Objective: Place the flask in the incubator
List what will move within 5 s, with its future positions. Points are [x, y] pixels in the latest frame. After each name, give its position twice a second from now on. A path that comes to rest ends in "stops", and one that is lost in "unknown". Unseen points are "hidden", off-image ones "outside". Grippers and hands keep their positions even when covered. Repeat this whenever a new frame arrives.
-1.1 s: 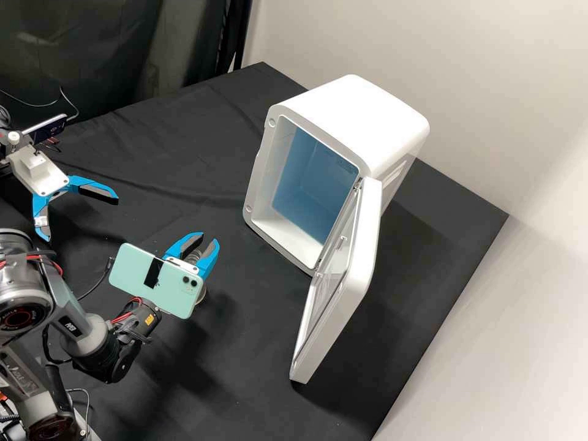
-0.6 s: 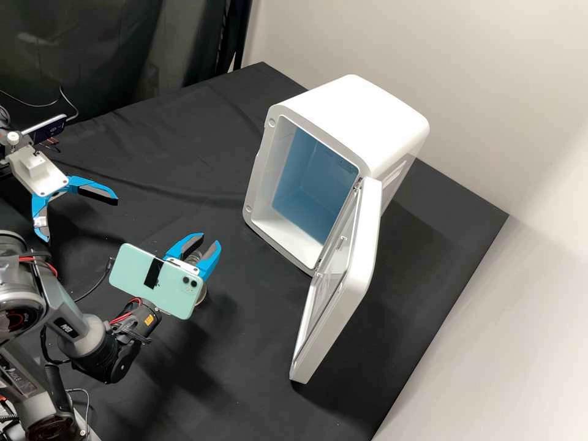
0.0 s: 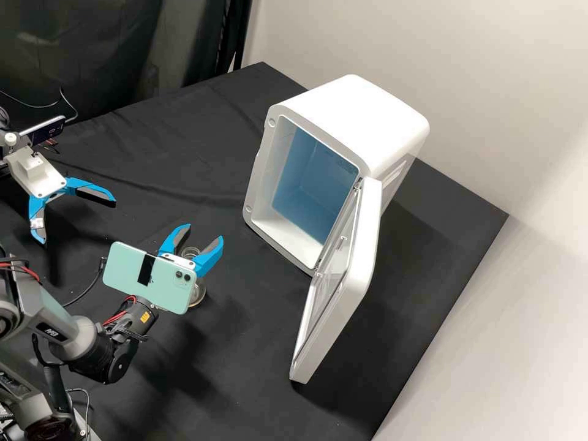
robot's right gripper: [200, 258] [190, 258] [173, 306] [196, 290] [186, 289] [204, 293] [206, 276] [204, 275] stops

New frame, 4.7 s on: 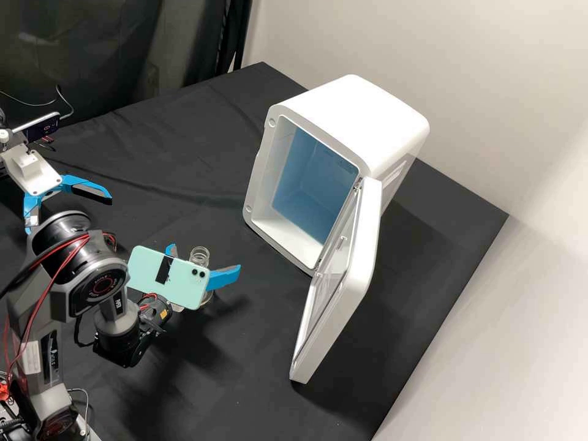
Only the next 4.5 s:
clear glass flask: [198, 278] [198, 278] [198, 278] [198, 278] [197, 278] [195, 277] [195, 276] [197, 276] [206, 275] [222, 271]
robot's right gripper: [206, 276] [203, 277] [203, 276] [201, 276] [201, 276] [204, 277] [234, 269] [236, 268] [236, 271] [237, 262]

